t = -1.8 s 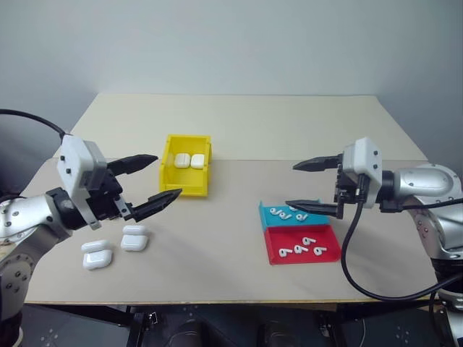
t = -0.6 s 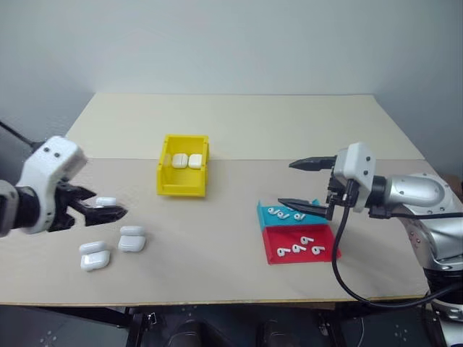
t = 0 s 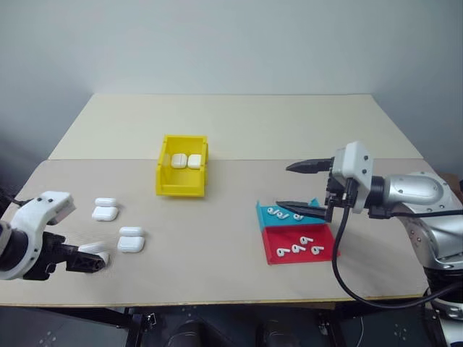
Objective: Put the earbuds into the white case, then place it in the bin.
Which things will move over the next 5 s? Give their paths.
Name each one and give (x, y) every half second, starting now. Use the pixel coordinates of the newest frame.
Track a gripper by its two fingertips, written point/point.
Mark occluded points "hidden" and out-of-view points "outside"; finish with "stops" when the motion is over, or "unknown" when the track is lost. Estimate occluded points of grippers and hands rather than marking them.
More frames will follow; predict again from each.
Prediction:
white earbud case: (95, 255) (95, 255) (95, 255) (96, 255) (99, 253) (68, 224) (111, 154) (183, 127) (215, 154) (222, 173) (223, 176)
left gripper: (105, 265)/(85, 252) (105, 255)/(90, 255) (107, 248)/(95, 256) (113, 249)/(100, 251) (119, 250)/(106, 245) (90, 225)/(75, 220) (135, 159)/(113, 154) (203, 141)/(179, 126) (231, 175)/(209, 149) (237, 193)/(216, 166) (239, 195)/(217, 169)
right gripper: (275, 202)/(285, 169) (275, 203)/(284, 169) (274, 203)/(282, 169) (273, 204)/(281, 170) (273, 207)/(281, 173) (269, 207)/(278, 173) (265, 202)/(276, 168) (274, 205)/(285, 171) (293, 227)/(296, 200) (293, 248)/(295, 228) (284, 255)/(289, 241)

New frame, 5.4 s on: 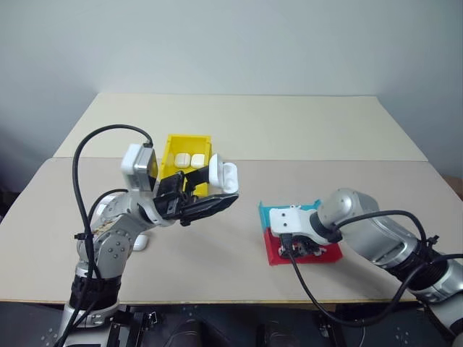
white earbud case: (224, 175) (227, 169) (232, 162) (244, 161) (245, 161) (245, 163) (244, 166) (230, 160) (223, 161) (219, 164) (217, 165)
white earbud: (284, 252) (285, 195) (286, 124) (261, 126) (255, 139) (252, 147) (248, 158) (235, 153) (228, 154) (224, 156) (222, 158)
left gripper: (239, 194)/(218, 168) (243, 190)/(222, 163) (248, 184)/(227, 155) (258, 182)/(239, 155) (259, 181)/(240, 155) (259, 183)/(240, 157) (257, 185)/(239, 160) (244, 178)/(225, 154) (238, 179)/(218, 156) (235, 182)/(214, 158) (234, 184)/(212, 160)
right gripper: (281, 257)/(285, 247) (281, 196)/(284, 191) (280, 124)/(284, 120) (254, 126)/(259, 119) (248, 140)/(253, 132) (246, 148)/(253, 138) (243, 162)/(256, 139) (259, 151)/(276, 121) (271, 176)/(280, 153) (281, 212)/(280, 198) (283, 219)/(278, 206)

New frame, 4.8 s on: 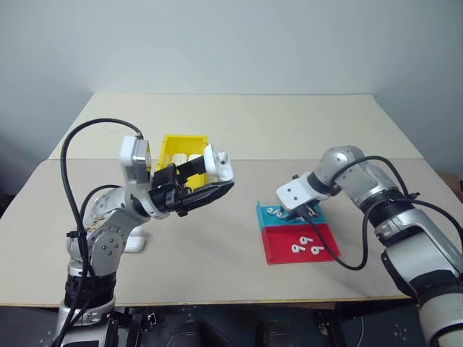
white earbud case: (218, 165) (216, 166) (216, 166) (216, 166) (216, 166) (217, 168) (216, 167) (215, 166) (228, 155) (237, 149) (237, 150)
white earbud: (223, 157) (221, 159) (221, 159) (221, 158) (221, 158) (221, 160) (221, 160) (221, 158) (233, 149) (241, 142) (240, 144)
white earbud: (284, 215) (281, 216) (280, 216) (280, 216) (280, 216) (280, 216) (283, 208) (287, 197) (261, 162) (247, 142) (242, 147)
left gripper: (234, 183)/(213, 159) (234, 185)/(211, 161) (233, 185)/(211, 161) (232, 184)/(211, 160) (233, 184)/(211, 160) (234, 187)/(212, 163) (233, 186)/(211, 162) (232, 185)/(210, 160) (245, 173)/(223, 151) (253, 166)/(232, 146) (252, 168)/(232, 147)
right gripper: (284, 220)/(279, 208) (283, 219)/(275, 204) (279, 216)/(276, 202) (282, 223)/(277, 212) (281, 222)/(277, 213) (279, 220)/(277, 214) (281, 211)/(281, 205) (283, 200)/(285, 194) (258, 163)/(262, 158) (244, 140)/(248, 136) (236, 144)/(241, 139)

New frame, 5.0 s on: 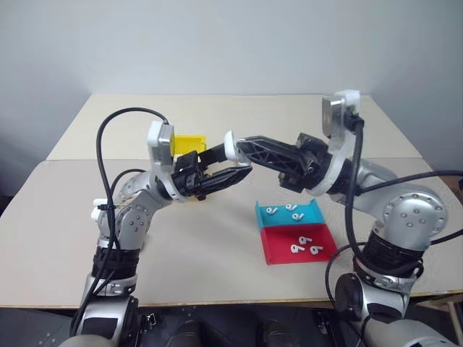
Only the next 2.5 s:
white earbud case: (237, 150) (235, 150) (246, 159) (258, 169) (232, 153) (195, 132)
white earbud: (240, 144) (239, 145) (250, 154) (263, 168) hidden hidden
white earbud: (242, 147) (242, 155) (253, 164) (265, 176) hidden hidden
left gripper: (252, 168)/(232, 147) (250, 168)/(231, 148) (260, 174)/(243, 154) (270, 182)/(255, 161) (245, 160)/(225, 148) (211, 134)/(188, 132)
right gripper: (236, 144)/(241, 139) (237, 167)/(244, 147) (249, 169)/(251, 157) (247, 158)/(250, 155) (265, 165)/(267, 162) (279, 173)/(281, 171)

